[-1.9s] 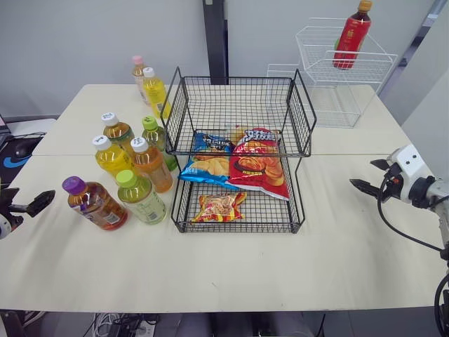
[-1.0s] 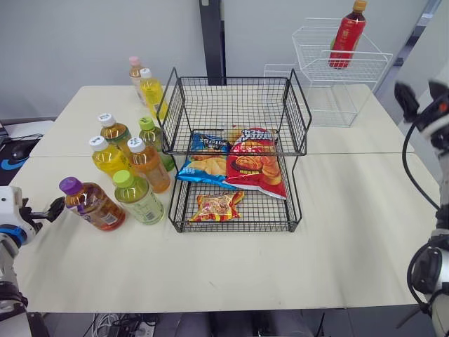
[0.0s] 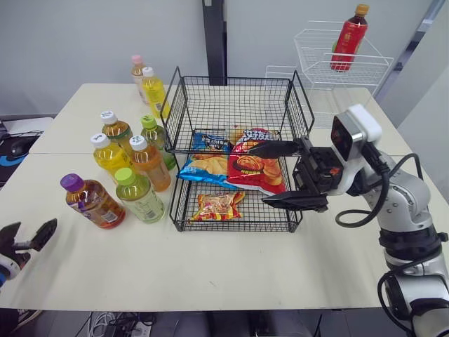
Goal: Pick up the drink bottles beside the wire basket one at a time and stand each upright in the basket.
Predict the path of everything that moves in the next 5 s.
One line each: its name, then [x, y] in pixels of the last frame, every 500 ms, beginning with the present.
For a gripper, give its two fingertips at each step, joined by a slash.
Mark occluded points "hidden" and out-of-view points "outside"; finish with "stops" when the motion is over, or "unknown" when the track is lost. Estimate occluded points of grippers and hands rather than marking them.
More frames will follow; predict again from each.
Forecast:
purple-capped brown tea bottle: [97, 204] [97, 201] [97, 201] [97, 201] [97, 201] [97, 201] [94, 201] [77, 173] [44, 106] [118, 81] [209, 62]
left gripper: [21, 222]/[57, 218] [4, 251]/[47, 245] [3, 236]/[52, 231] [41, 190]/[86, 190] [61, 175]/[101, 176] [69, 172]/[102, 172] [66, 173]/[93, 171] [44, 138]/[70, 138] [5, 48]/[26, 53] [93, 23]/[111, 29] [199, 6]/[217, 14]
right gripper: [247, 151]/[262, 200] [235, 151]/[249, 198] [229, 153]/[243, 200] [226, 145]/[233, 190] [227, 143]/[231, 188] [229, 143]/[231, 189] [229, 141]/[229, 185] [233, 132]/[227, 173] [242, 117]/[227, 154] [267, 103]/[241, 137] [293, 90]/[257, 120]

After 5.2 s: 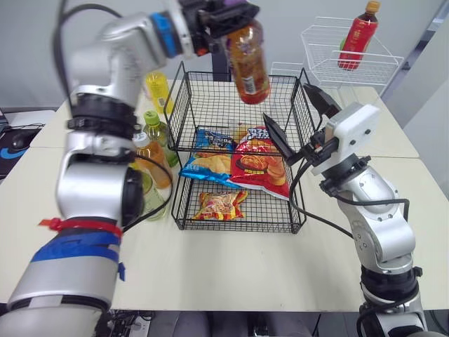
purple-capped brown tea bottle: [246, 55] [257, 64] [269, 72] [271, 75] [269, 75] [272, 77] [274, 79] [279, 79] stops
white-capped yellow drink bottle: hidden hidden [114, 159] hidden [113, 159] [116, 158] [119, 157] [123, 156] [123, 156] [122, 156] [105, 143]
white-capped tea bottle with dark green label: hidden hidden [120, 135] hidden [119, 136] [122, 135] [125, 134] stops
left gripper: [242, 0]/[259, 8] [252, 11]/[273, 22] [263, 22]/[287, 37] [242, 17]/[268, 34] [132, 23]/[165, 39] [28, 137]/[62, 142] [0, 216]/[36, 214] [35, 174]/[73, 176] [80, 134]/[114, 139] [102, 126]/[130, 131] [81, 111]/[104, 113]
right gripper: [304, 84]/[263, 113] [311, 87]/[269, 115] [317, 91]/[274, 117] [309, 91]/[268, 120] [266, 99]/[239, 135] [225, 122]/[216, 164] [209, 133]/[207, 177] [216, 124]/[207, 167] [228, 115]/[214, 158] [234, 113]/[218, 154] [237, 110]/[219, 150]

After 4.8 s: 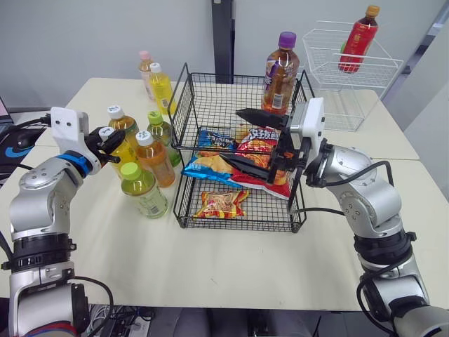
purple-capped brown tea bottle: [281, 77] [279, 74] [284, 76] [280, 75] [277, 74] [274, 74] [272, 75] [278, 78] [281, 79] [284, 77] [284, 77]
white-capped yellow drink bottle: [122, 156] [79, 124] [113, 64] [194, 70] [244, 71] [243, 69] [240, 70] [248, 72] [252, 73] stops
white-capped tea bottle with dark green label: [128, 133] [122, 133] [129, 133] hidden [121, 132] hidden [116, 136] [126, 133] stops
left gripper: [104, 127]/[125, 130] [48, 86]/[72, 88] [90, 7]/[113, 17] [186, 19]/[206, 30] [242, 24]/[264, 38] [227, 13]/[253, 32] [77, 26]/[118, 41] [0, 181]/[41, 178] [13, 182]/[55, 178] [60, 127]/[96, 126] [100, 105]/[130, 107]
right gripper: [235, 112]/[219, 153] [239, 106]/[220, 145] [259, 86]/[230, 122] [279, 84]/[244, 116] [293, 84]/[255, 113] [292, 87]/[253, 117] [250, 91]/[224, 127] [216, 123]/[212, 166] [218, 121]/[212, 165] [224, 110]/[210, 151] [231, 107]/[213, 147]

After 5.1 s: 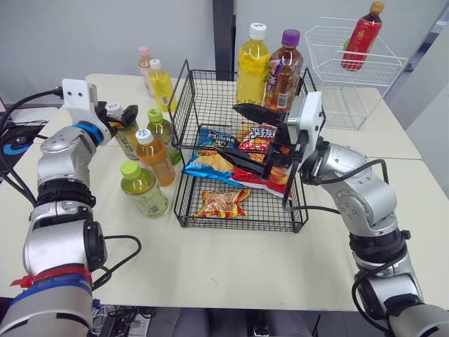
purple-capped brown tea bottle: [284, 77] [283, 76] [280, 74] [288, 74] [276, 72] [276, 72] [275, 72] [274, 74] [275, 76] [278, 77] [279, 77]
white-capped yellow drink bottle: [252, 70] [251, 70] [248, 69] [256, 68] [245, 67] [245, 67] [243, 68] [242, 69] [245, 71] [248, 72] [249, 72]
white-capped tea bottle with dark green label: [127, 132] [125, 132] [115, 113] [100, 11] [201, 32] [206, 65] [209, 65] [211, 67] [214, 69] [218, 69] [218, 69]
left gripper: [107, 103]/[137, 105] [111, 105]/[132, 108] [94, 87]/[115, 88] [63, 0]/[88, 0] [189, 0]/[210, 0] [201, 14]/[221, 26] [185, 12]/[211, 26] [110, 52]/[143, 65] [33, 162]/[71, 171] [41, 202]/[80, 209] [78, 183]/[111, 191]
right gripper: [233, 107]/[214, 147] [235, 105]/[215, 145] [238, 101]/[217, 140] [252, 86]/[224, 121] [265, 84]/[232, 116] [271, 85]/[236, 116] [270, 86]/[236, 117] [248, 100]/[226, 137] [217, 133]/[219, 179] [206, 147]/[215, 194] [209, 144]/[214, 189]

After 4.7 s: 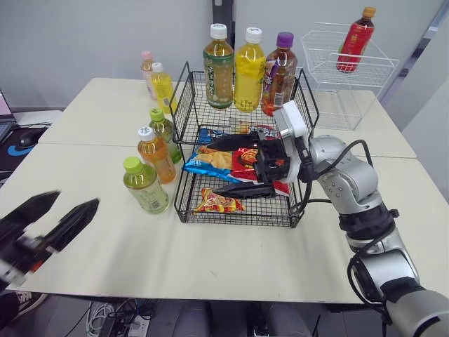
white-capped tea bottle with dark green label: [219, 69] [218, 69] [217, 68] [218, 67] [220, 66] [218, 65] [218, 65] [218, 65] [210, 66] [210, 68] [216, 69]
green-capped bottle with pale green label: [146, 187] [144, 189] [142, 192] [119, 160] [109, 91] [224, 65] [276, 91] [283, 93] [275, 93] [273, 95] [279, 97]
white-capped orange drink bottle: [156, 157] [155, 157] [154, 158] [154, 158] [154, 157] [152, 158] [152, 158] hidden [147, 160] [147, 160] [153, 159]
left gripper: [60, 191]/[99, 199] [89, 178]/[119, 185] [118, 165]/[139, 171] [112, 111]/[130, 119] [104, 20]/[125, 32] [239, 0]/[253, 6] [298, 41]/[310, 53] [302, 31]/[323, 58] [196, 17]/[227, 40] [77, 123]/[118, 132] [59, 172]/[101, 175]
right gripper: [206, 146]/[213, 191] [212, 142]/[214, 187] [218, 138]/[216, 183] [221, 128]/[214, 173] [232, 110]/[216, 153] [275, 98]/[246, 130] [307, 104]/[268, 133] [309, 105]/[270, 133] [277, 104]/[247, 140] [228, 121]/[213, 164] [211, 128]/[201, 172]

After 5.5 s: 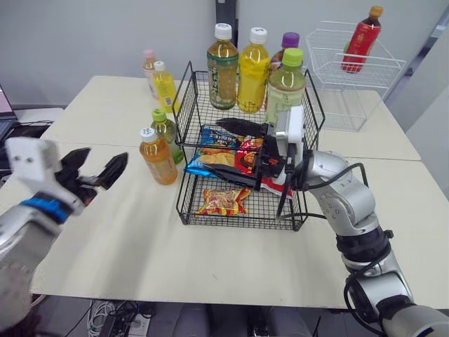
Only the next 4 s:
purple-capped brown tea bottle: [283, 78] [282, 76] [282, 76] [282, 76] [282, 75] [283, 73] [283, 73] [274, 74] [277, 75]
white-capped yellow drink bottle: [253, 73] [251, 72] [251, 72] [251, 71] [251, 70] [251, 69] [251, 69] [242, 70] [246, 71]
white-capped tea bottle with dark green label: [222, 69] [220, 68] [220, 68] [220, 68] [220, 67] [219, 66] [219, 65] [210, 67] [215, 69]
green-capped bottle with pale green label: [285, 98] [284, 96] [284, 96] [284, 96] [284, 95] [284, 94] [286, 94] [277, 94] [280, 96]
white-capped orange drink bottle: [159, 157] [156, 158] [154, 158] [156, 153] [190, 127] [224, 100] [247, 89] [242, 89] [246, 91]
left gripper: [91, 148]/[127, 153] [137, 128]/[167, 135] [138, 130]/[161, 134] [140, 122]/[161, 126] [180, 89]/[200, 95] [221, 55]/[238, 64] [247, 42]/[265, 59] [177, 39]/[203, 55] [92, 141]/[128, 149]
right gripper: [215, 122]/[203, 164] [226, 116]/[208, 157] [230, 116]/[212, 156] [237, 112]/[217, 151] [257, 106]/[231, 144] [276, 100]/[244, 136] [287, 99]/[252, 133] [268, 101]/[239, 138] [229, 120]/[215, 164]

